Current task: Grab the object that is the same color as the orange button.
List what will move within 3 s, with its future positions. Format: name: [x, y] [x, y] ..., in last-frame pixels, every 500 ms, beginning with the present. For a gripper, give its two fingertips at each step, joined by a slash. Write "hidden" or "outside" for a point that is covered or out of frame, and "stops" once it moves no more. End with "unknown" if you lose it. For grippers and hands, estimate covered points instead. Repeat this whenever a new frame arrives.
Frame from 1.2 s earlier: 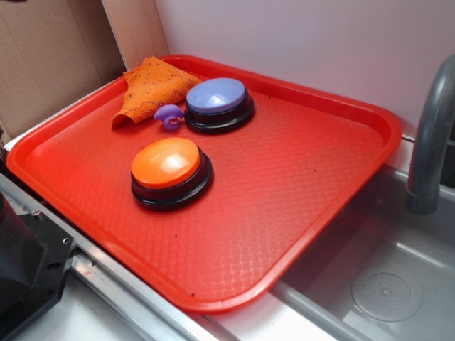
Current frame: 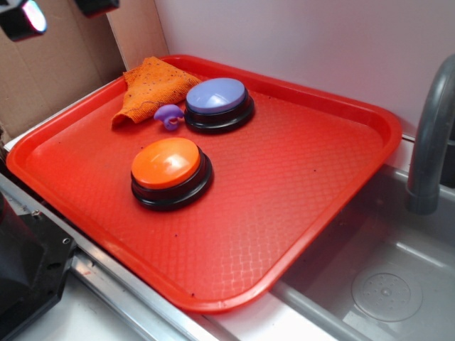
orange cloth: [152, 90] [152, 90] [150, 91] [148, 92] [147, 92] [146, 88] [142, 77]
robot's right gripper: [51, 38]/[107, 18] [111, 81]/[158, 59] [138, 114]/[178, 93] [143, 114]/[173, 95] [146, 109]/[162, 99] [144, 98]/[156, 94] [126, 46]/[139, 47]

